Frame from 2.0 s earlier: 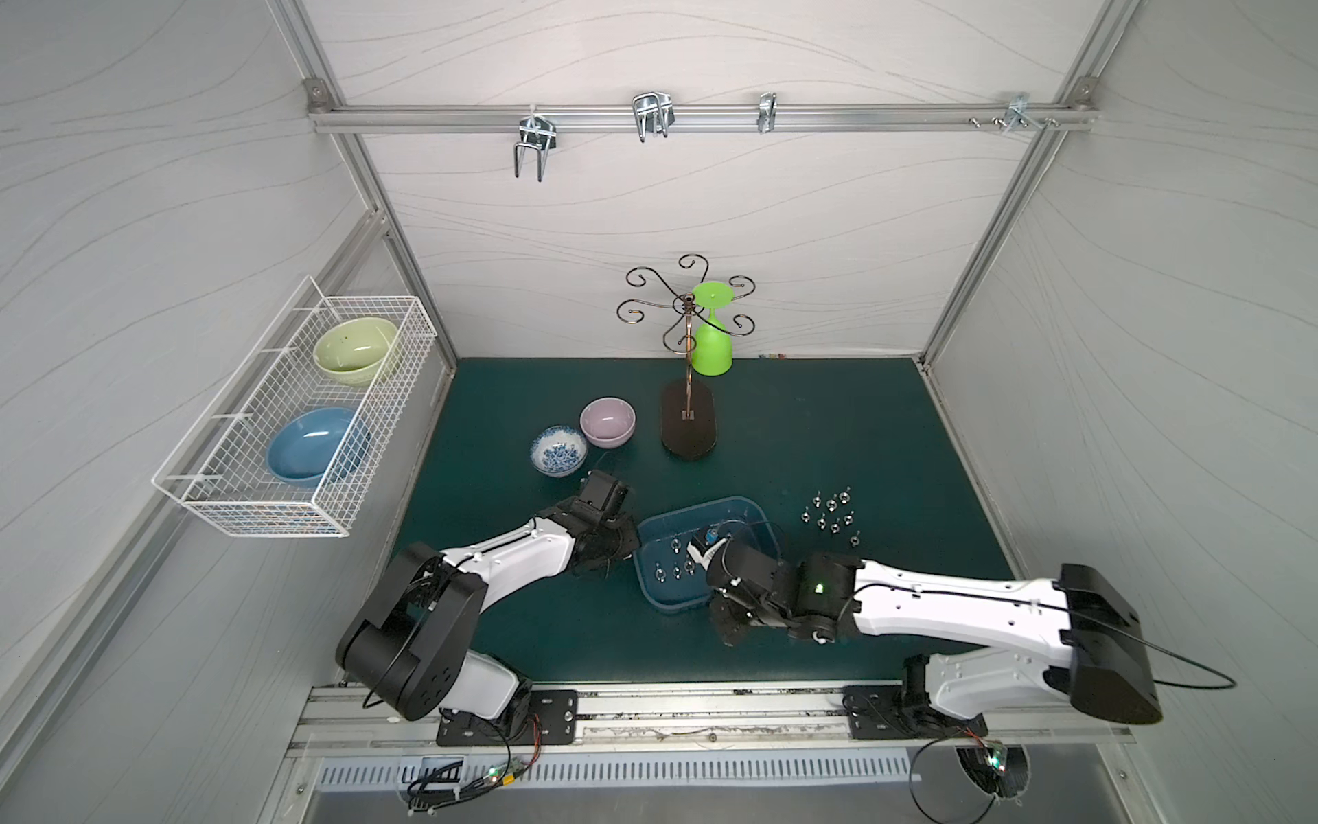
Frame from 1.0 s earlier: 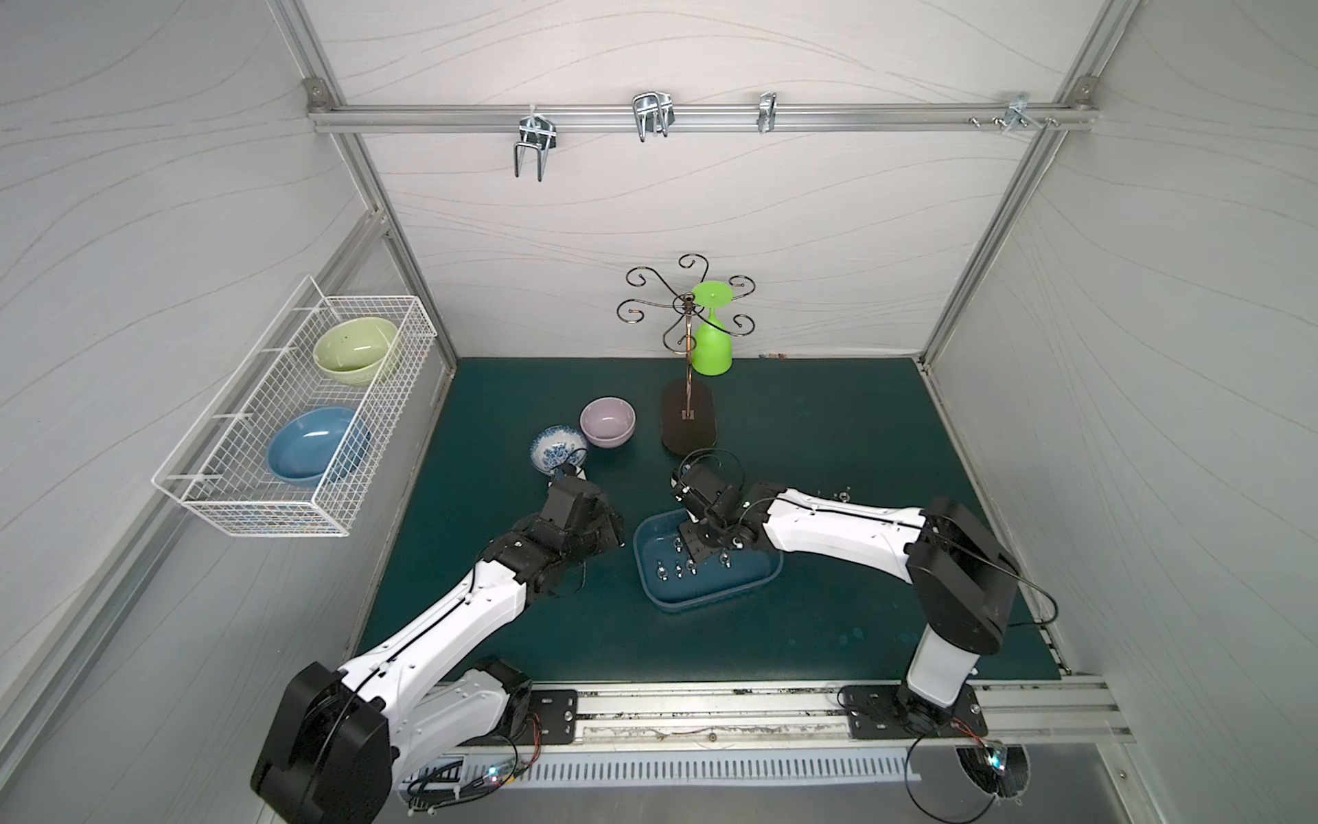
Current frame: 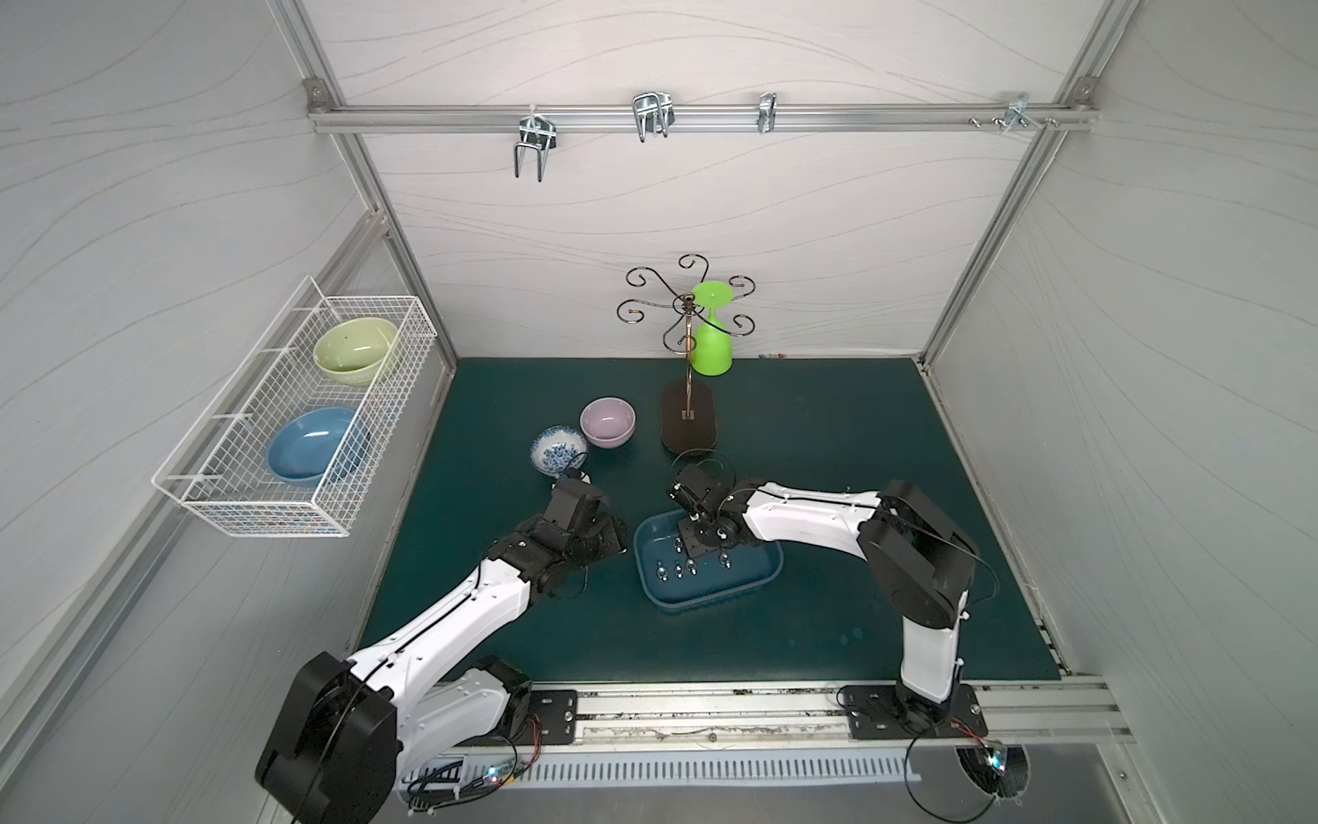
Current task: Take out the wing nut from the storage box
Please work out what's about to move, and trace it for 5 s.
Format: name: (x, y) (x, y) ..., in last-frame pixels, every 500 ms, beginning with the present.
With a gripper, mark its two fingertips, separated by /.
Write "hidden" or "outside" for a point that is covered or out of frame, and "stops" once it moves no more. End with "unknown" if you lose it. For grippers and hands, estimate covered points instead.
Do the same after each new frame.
metal wing nut: (690, 548) (690, 548) (690, 548) (690, 548) (727, 524) (772, 499) (782, 506) (788, 509) (789, 509) hidden hidden
left gripper: (624, 548)/(626, 536) (624, 550)/(626, 538) (624, 550)/(626, 538) (624, 550)/(626, 538) (663, 540)/(666, 527) (708, 534)/(713, 520) (738, 551)/(742, 537) (737, 552)/(742, 538) (733, 550)/(738, 536) (650, 540)/(653, 526) (627, 555)/(629, 541)
right gripper: (682, 546)/(690, 556) (682, 546)/(690, 556) (684, 544)/(690, 554) (686, 544)/(692, 552) (723, 521)/(729, 528) (768, 496)/(774, 503) (778, 504)/(784, 510) (778, 505)/(787, 513) (777, 505)/(787, 515) (717, 541)/(725, 553) (676, 552)/(686, 564)

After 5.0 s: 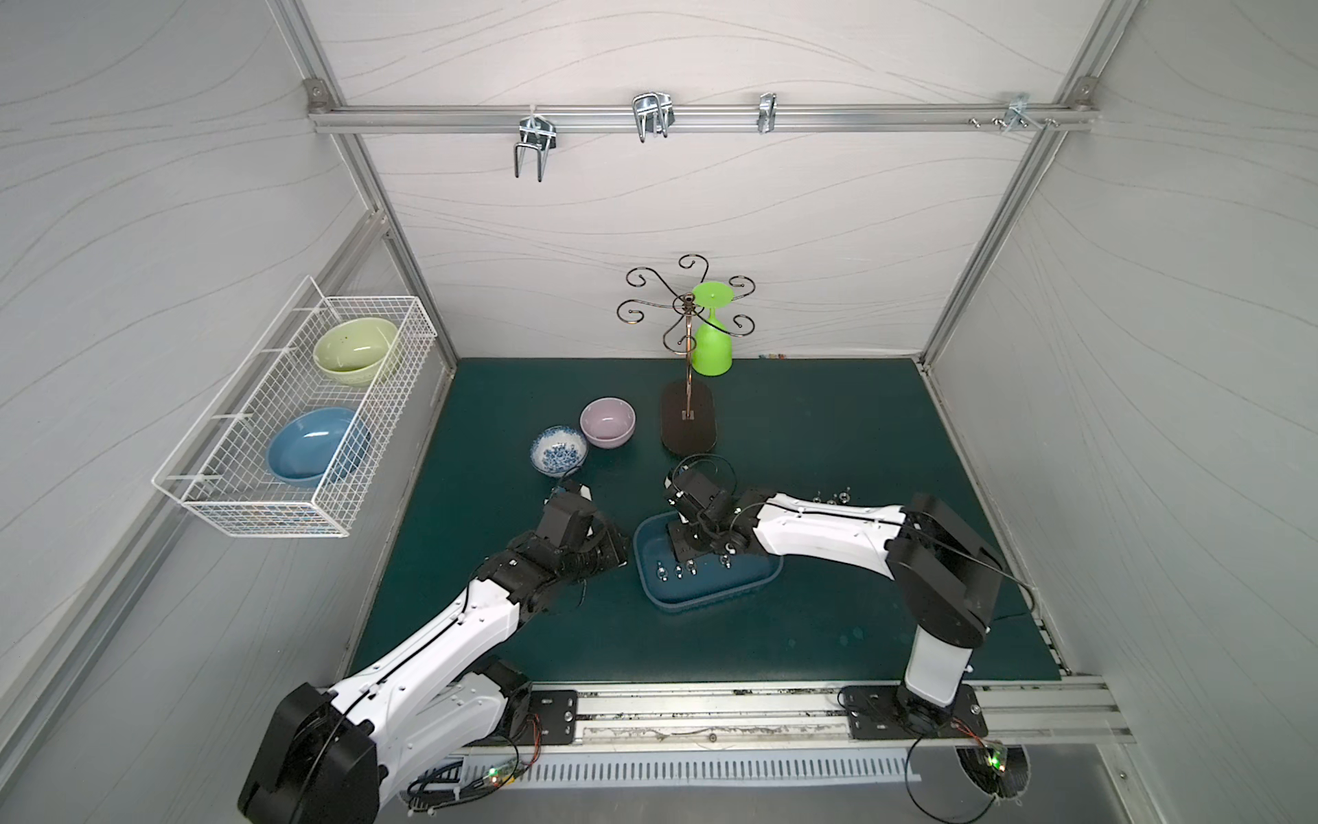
left gripper: (626, 556)/(628, 542) (628, 556)/(630, 542) (630, 556)/(632, 542) (630, 557)/(632, 543) (630, 558)/(632, 544) (632, 558)/(634, 544) (632, 558)/(634, 544) (657, 542)/(661, 527) (682, 537)/(686, 523) stops
right gripper: (673, 552)/(684, 564) (661, 544)/(671, 556) (665, 548)/(675, 560) (665, 550)/(675, 561) (665, 552)/(675, 562) (663, 552)/(673, 562) (667, 552)/(678, 562) (700, 509)/(708, 519) (733, 507)/(741, 519) (738, 523)/(746, 534) (729, 536)/(741, 546)

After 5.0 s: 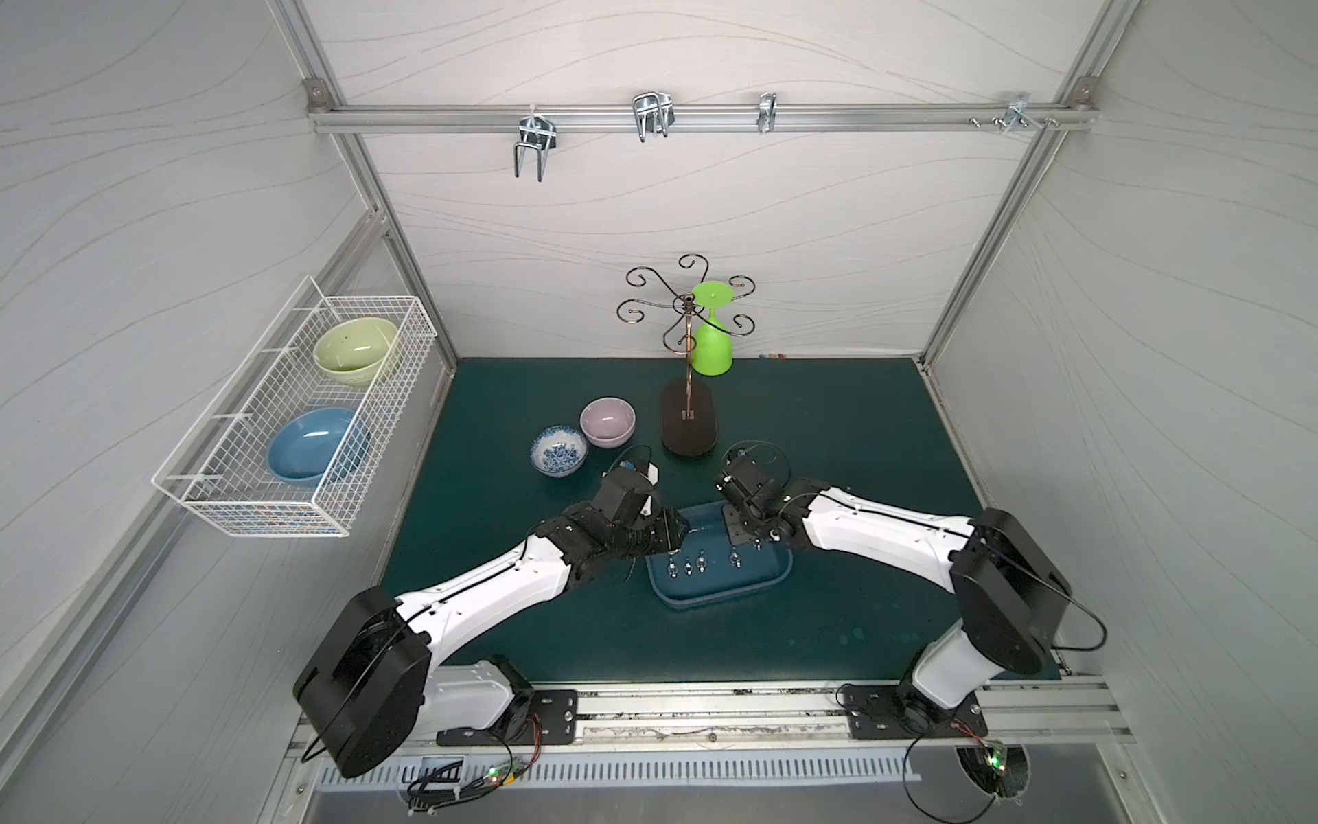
metal wing nut: (739, 538) (739, 538) (739, 538) (739, 538) (742, 538) (753, 512) (786, 477) (794, 484) stops
left gripper: (684, 540)/(688, 525) (682, 541)/(686, 526) (680, 542)/(684, 527) (680, 543)/(684, 529) (681, 543)/(685, 528) (696, 529)/(700, 515) (738, 501)/(742, 489) (762, 493)/(765, 481) (755, 496)/(757, 483) (701, 512)/(700, 499) (646, 528)/(644, 514)
right gripper: (729, 536)/(741, 546) (730, 539)/(742, 550) (731, 543)/(743, 553) (733, 539)/(745, 550) (738, 536)/(746, 544) (749, 508)/(755, 516) (782, 475)/(788, 481) (788, 480)/(796, 486) (777, 487)/(790, 495) (741, 520)/(752, 531) (705, 554)/(715, 566)

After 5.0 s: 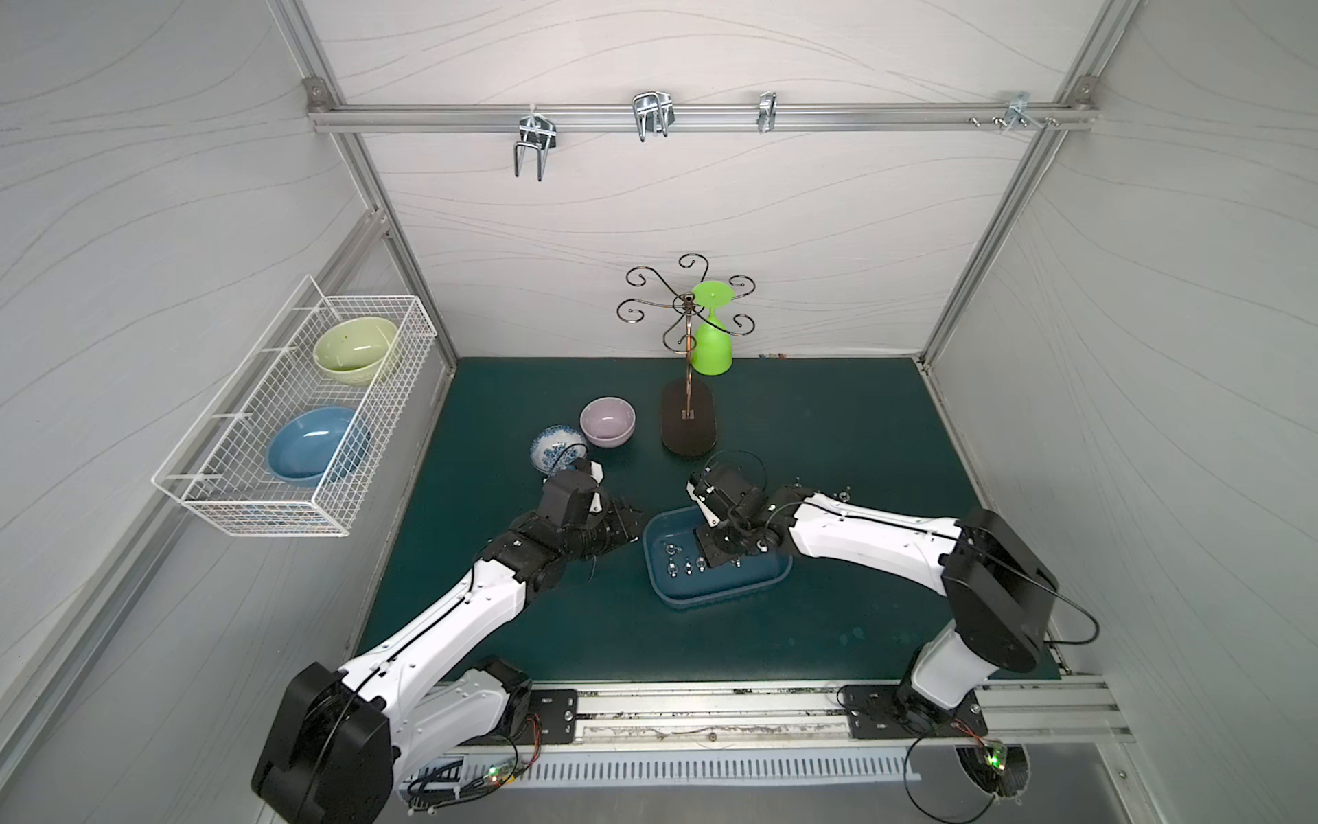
metal wing nut: (700, 562) (700, 562) (700, 562) (723, 548) (746, 533) (776, 525) (806, 538) (806, 542) (807, 542) hidden hidden
left gripper: (643, 529)/(640, 515) (643, 534)/(640, 519) (643, 538)/(640, 523) (658, 533)/(657, 519) (673, 529)/(674, 514) (698, 524)/(700, 509) (733, 521)/(735, 506) (735, 524)/(737, 509) (716, 527)/(717, 512) (628, 534)/(626, 519) (624, 536)/(622, 522)
right gripper: (702, 556)/(713, 569) (696, 560)/(706, 571) (696, 560)/(702, 569) (719, 545)/(725, 553) (742, 529)/(748, 538) (772, 521)/(778, 529) (802, 534)/(809, 540) (799, 537)/(808, 544) (777, 538)/(789, 547) (675, 550)/(690, 564) (668, 550)/(682, 564)

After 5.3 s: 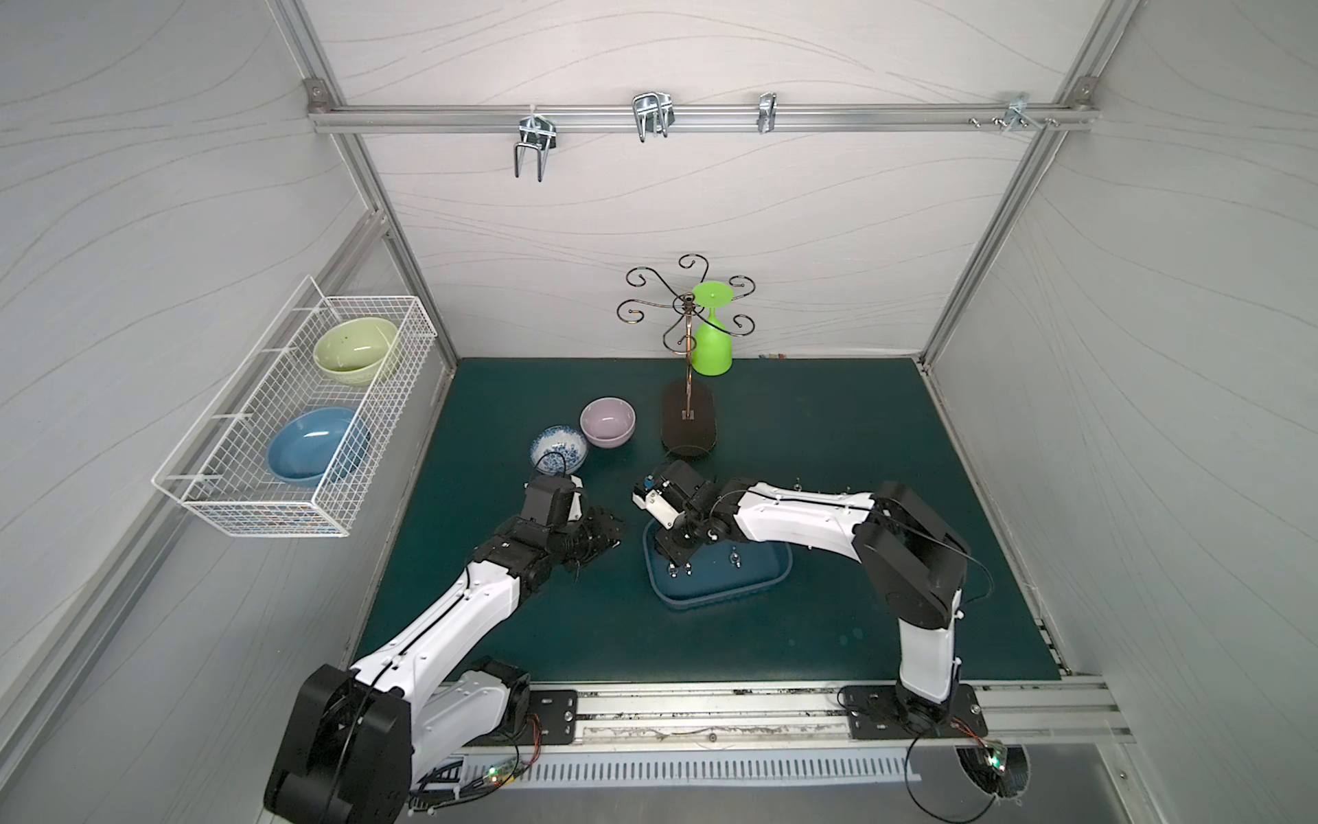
metal wing nut: hidden hidden hidden (680, 544) (803, 523) (813, 543) (821, 554) (824, 554) (826, 554) hidden hidden
left gripper: (622, 538)/(620, 523) (622, 538)/(620, 523) (622, 538)/(620, 523) (634, 536)/(632, 521) (706, 525)/(708, 511) (741, 537)/(743, 524) (763, 544)/(765, 531) (764, 544)/(766, 531) (761, 542)/(763, 530) (642, 513)/(640, 499) (616, 540)/(614, 525)
right gripper: (663, 550)/(678, 564) (662, 551)/(675, 564) (663, 552)/(673, 562) (675, 540)/(686, 550) (799, 519)/(805, 527) (808, 538)/(815, 547) (813, 551)/(823, 558) (811, 552)/(826, 558) (810, 547)/(824, 555) (716, 555)/(729, 569) (667, 571)/(682, 585)

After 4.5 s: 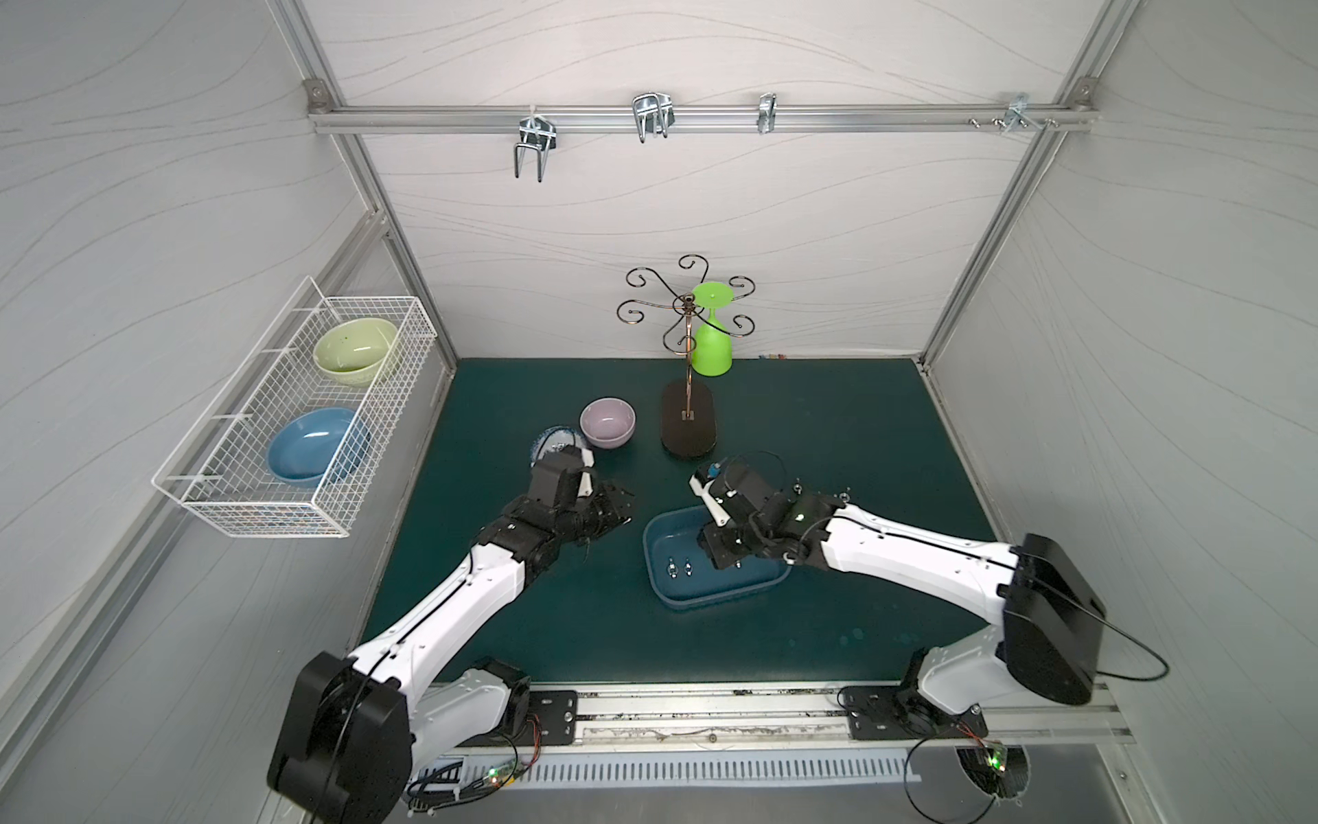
metal wing nut: (671, 569) hidden hidden hidden hidden (685, 553) (764, 535) (830, 529) (838, 546) (836, 552) (834, 556)
left gripper: (632, 511)/(630, 496) (616, 540)/(614, 525) (619, 540)/(617, 525) (620, 540)/(618, 525) (622, 540)/(620, 525) (626, 539)/(624, 525) (679, 531)/(680, 518) (738, 532)/(740, 519) (766, 542)/(768, 529) stops
right gripper: (708, 556)/(721, 571) (667, 571)/(682, 585) (667, 569)/(682, 583) (669, 566)/(681, 579) (670, 565)/(678, 576) (681, 549)/(689, 559) (760, 530)/(767, 540) (826, 525)/(832, 534) (834, 542)/(840, 550) (832, 548)/(838, 556) (830, 552)/(836, 560)

